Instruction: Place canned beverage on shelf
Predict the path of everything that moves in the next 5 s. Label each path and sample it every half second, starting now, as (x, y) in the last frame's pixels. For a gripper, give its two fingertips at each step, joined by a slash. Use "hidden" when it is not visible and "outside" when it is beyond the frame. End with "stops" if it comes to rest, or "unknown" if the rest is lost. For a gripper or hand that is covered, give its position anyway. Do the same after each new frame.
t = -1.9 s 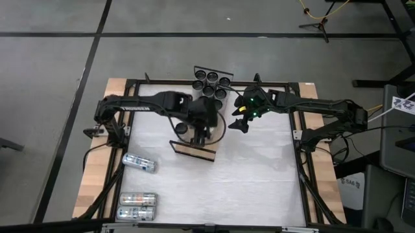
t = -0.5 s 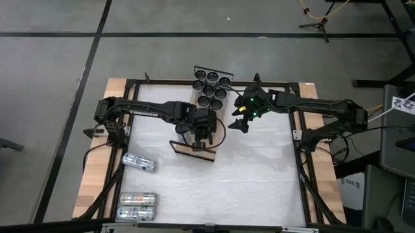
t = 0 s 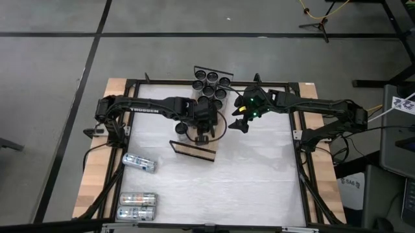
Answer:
robot's left gripper: (210, 127)/(210, 129) (211, 126)/(211, 128) (190, 130)/(190, 131) (180, 139)/(181, 146) (179, 140)/(181, 149) (178, 140)/(181, 151) (176, 140)/(177, 159) (142, 134)/(149, 148) (137, 147)/(140, 161) (137, 151)/(139, 165) (142, 153)/(143, 169)

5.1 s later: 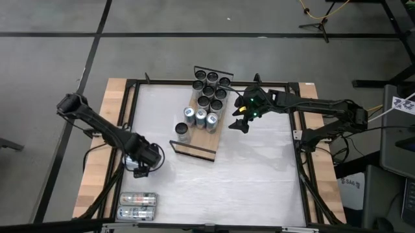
silver beverage can: (139, 162) (139, 162) (139, 163) (138, 165) (149, 168) (164, 167) (177, 163) (193, 151) (219, 128) (224, 113) (223, 110)
robot's left gripper: (142, 154)/(143, 170) (143, 157)/(144, 172) (144, 156)/(145, 172) (144, 160)/(145, 170) (154, 164)/(154, 174) (169, 163)/(170, 174) (183, 160)/(184, 171) (197, 151)/(199, 162) (227, 123)/(226, 137) (229, 102)/(227, 121) (226, 99)/(226, 118)
robot's right gripper: (229, 127)/(233, 116) (229, 127)/(233, 116) (229, 127)/(233, 116) (229, 127)/(233, 116) (229, 127)/(233, 116) (228, 126)/(232, 115) (228, 129)/(230, 118) (229, 132)/(229, 121) (238, 129)/(235, 114) (241, 115)/(235, 96) (243, 115)/(234, 93)

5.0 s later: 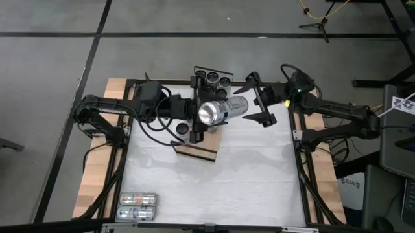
silver beverage can: (223, 110) (226, 113) (229, 115) (231, 116) (231, 116) (230, 115) (231, 114) (236, 114) (241, 113) (245, 116) (255, 118)
robot's left gripper: (226, 99)/(226, 118) (225, 100)/(224, 120) (231, 105)/(230, 124) (233, 106)/(233, 125) (233, 106)/(233, 125) (233, 104)/(233, 127) (237, 103)/(236, 125) (238, 104)/(238, 124) (233, 101)/(235, 119) (217, 109)/(218, 125) (212, 112)/(213, 128)
robot's right gripper: (243, 115)/(234, 93) (240, 120)/(233, 95) (242, 118)/(236, 91) (243, 124)/(235, 98) (242, 122)/(235, 100) (241, 119)/(236, 102) (240, 120)/(235, 104) (244, 120)/(238, 105) (252, 119)/(248, 104) (250, 120)/(248, 107) (264, 119)/(264, 107)

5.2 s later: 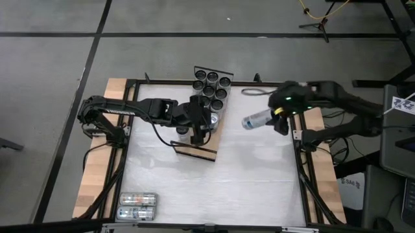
silver beverage can: (261, 118) (258, 131) hidden hidden hidden hidden (258, 124) (257, 110) (261, 103) stops
robot's right gripper: (267, 123)/(269, 112) (264, 135)/(263, 124) (263, 138)/(254, 131) (258, 145)/(251, 136) (259, 154)/(262, 144) (259, 147)/(266, 139) (258, 126)/(268, 123) (252, 108)/(262, 110) (259, 99)/(269, 103) stops

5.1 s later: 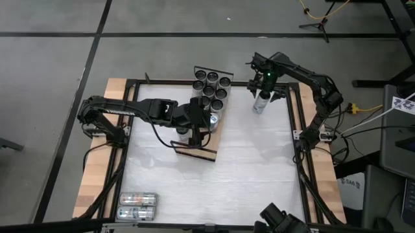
robot's left gripper: (212, 115)/(211, 131) (212, 115)/(211, 131) (211, 115)/(211, 131) (211, 115)/(211, 131) (207, 113)/(207, 128) (199, 108)/(199, 123) (198, 107)/(198, 123) (198, 107)/(198, 123) (198, 107)/(198, 123) (198, 107)/(199, 123) (190, 103)/(191, 119)
robot's right gripper: (256, 98)/(270, 102) (256, 99)/(271, 102) (255, 92)/(270, 93) (261, 80)/(273, 71) (257, 91)/(259, 76) (260, 98)/(261, 83) (261, 105)/(261, 90) (264, 105)/(264, 90) (265, 106)/(264, 92) (265, 106)/(264, 92) (263, 105)/(263, 96)

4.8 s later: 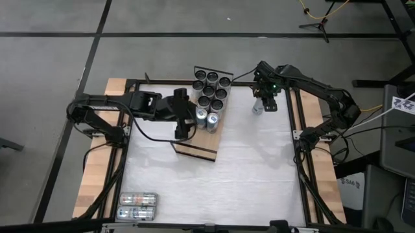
silver beverage can: (261, 102) (259, 110) (252, 119) (239, 126) (223, 128) (210, 130) (204, 132) (202, 133) stops
robot's left gripper: (197, 106)/(198, 122) (178, 103)/(180, 118) (166, 108)/(168, 122) (166, 113)/(168, 126) stops
robot's right gripper: (263, 105)/(262, 95) (262, 110)/(262, 101) (257, 119)/(259, 110) (244, 127)/(248, 117) (229, 129)/(233, 120) (214, 130)/(217, 120) (210, 133)/(212, 122) (205, 135)/(207, 124) (205, 137)/(207, 126) stops

